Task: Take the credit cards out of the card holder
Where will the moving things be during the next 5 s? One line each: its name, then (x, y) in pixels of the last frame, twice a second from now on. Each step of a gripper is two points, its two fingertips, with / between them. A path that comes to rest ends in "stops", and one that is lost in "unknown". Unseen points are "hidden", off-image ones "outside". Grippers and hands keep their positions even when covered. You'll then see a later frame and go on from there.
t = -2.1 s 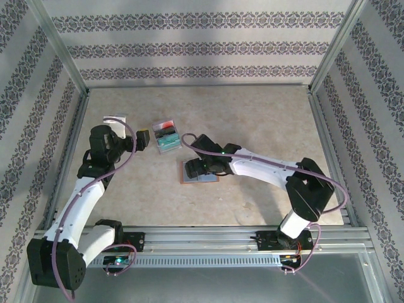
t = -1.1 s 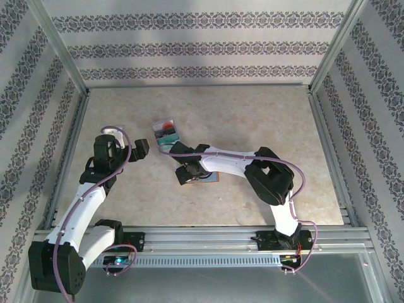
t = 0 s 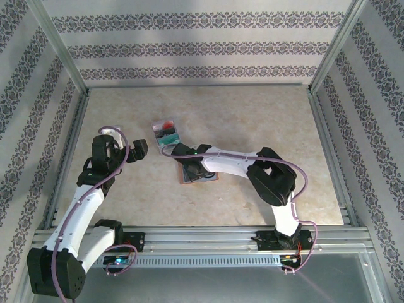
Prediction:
robot's left gripper: (121, 145)/(142, 141) (120, 146)/(142, 143) (124, 149)/(146, 147) (142, 162)/(165, 163) (138, 162)/(160, 159) (137, 163)/(159, 160) (137, 163)/(159, 160) (136, 162)/(158, 159) (138, 159)/(160, 157) stops
robot's right gripper: (196, 172)/(207, 167) (210, 168)/(220, 165) (221, 163)/(229, 161) (218, 160)/(226, 159) (195, 172)/(203, 168) (190, 175)/(203, 169) (191, 174)/(202, 170) (193, 174)/(198, 173) (195, 177)/(201, 176) (204, 175)/(211, 173) (208, 170)/(214, 168)

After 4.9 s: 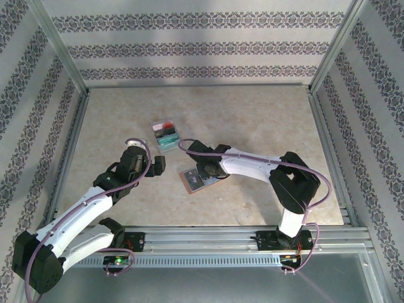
robot's left gripper: (138, 158)/(160, 158) (151, 162)/(174, 165) (163, 168)/(185, 175) (165, 168)/(186, 176) (163, 170)/(184, 176) (162, 171)/(183, 176) (162, 171)/(183, 176) (162, 171)/(183, 176) (161, 169)/(182, 173) stops
robot's right gripper: (207, 171)/(214, 169) (210, 169)/(217, 167) (214, 168)/(221, 167) (218, 160)/(225, 160) (204, 169)/(209, 169) (199, 173)/(204, 173) (196, 173)/(201, 173) (196, 175)/(200, 175) (194, 173)/(198, 174) stops

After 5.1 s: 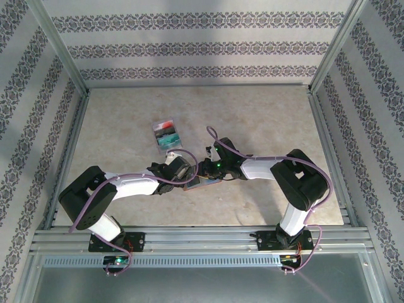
black credit card: (193, 177) (193, 177) (193, 176) (195, 174) (198, 173) (200, 173) (200, 173) (202, 172) (206, 171) (212, 170) (206, 168)
robot's left gripper: (160, 168)/(181, 173) (160, 168)/(181, 173) (160, 168)/(181, 173) (160, 168)/(181, 173) (160, 168)/(181, 173) (167, 160)/(189, 164) (169, 166)/(190, 172) (168, 165)/(189, 171) (168, 165)/(188, 171) (165, 161)/(187, 167) (172, 155)/(190, 162)
robot's right gripper: (194, 172)/(198, 173) (192, 172)/(195, 174) (195, 170)/(197, 171) (199, 170)/(199, 170) (202, 168)/(203, 169) (203, 169)/(203, 170) (203, 169)/(204, 170) (206, 167)/(207, 167) (210, 167)/(211, 167) (216, 166)/(216, 166) (210, 159)/(210, 159)

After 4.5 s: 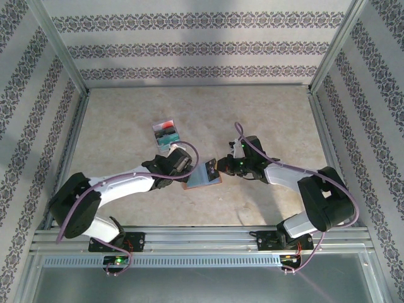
black credit card: (212, 170) (206, 168) (201, 167) (201, 166) (200, 161) (197, 155) (195, 150) (193, 150) (194, 149) (195, 153) (197, 157)
robot's left gripper: (165, 161)/(187, 167) (172, 155)/(190, 162) (188, 157)/(198, 163) (195, 162)/(196, 163) (194, 158)/(194, 158) (190, 152)/(190, 152) (189, 149)/(190, 149) (186, 149)/(186, 149) (186, 146)/(186, 146) (183, 144)/(186, 145) (174, 126)/(181, 134)
robot's right gripper: (216, 166)/(216, 166) (210, 159)/(210, 159) (204, 163)/(204, 163) (203, 162)/(203, 162) (205, 155)/(209, 154) (208, 153)/(214, 154) (197, 150)/(199, 150) (200, 147)/(204, 147) (194, 150)/(195, 149) (197, 147)/(197, 147) (201, 157)/(201, 157)

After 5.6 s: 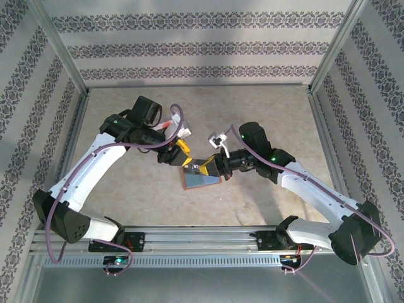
black credit card: (196, 167) (196, 170) (196, 170) (187, 154) (179, 139) (171, 131) (166, 128) (166, 130) stops
robot's left gripper: (189, 153)/(191, 160) (191, 160)/(191, 166) (193, 166)/(193, 168) (191, 167)/(191, 168) (177, 140)/(178, 141) (167, 125)/(167, 126) (163, 125)/(163, 126) (164, 129)/(164, 130) (163, 127)/(163, 127) (163, 129)/(164, 130) (162, 124)/(163, 127)
robot's right gripper: (200, 169)/(200, 168) (199, 172)/(199, 172) (199, 171)/(199, 171) (200, 167)/(203, 162) (212, 155)/(224, 147) (221, 150)/(238, 146) stops

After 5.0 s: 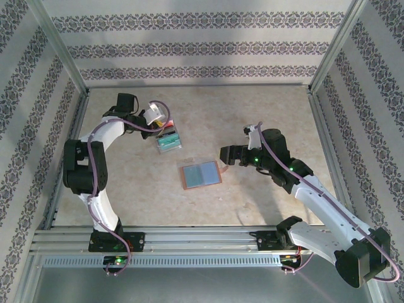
robot's left gripper: (162, 124)/(163, 127) (141, 112)/(158, 126) (108, 132)/(133, 131) (106, 142)/(130, 137) (107, 142)/(130, 138) (107, 143)/(130, 138) (106, 143)/(130, 139) (105, 142)/(129, 138) (103, 140)/(127, 136) (118, 142)/(143, 142) (151, 150)/(174, 159)
robot's right gripper: (221, 150)/(237, 148) (208, 161)/(224, 157) (189, 176)/(200, 171) (186, 183)/(197, 177) (186, 183)/(199, 176) (188, 181)/(196, 177) (191, 178)/(197, 175) (192, 176)/(198, 174) (205, 174)/(212, 171) (218, 172)/(225, 171) (228, 165)/(235, 165)

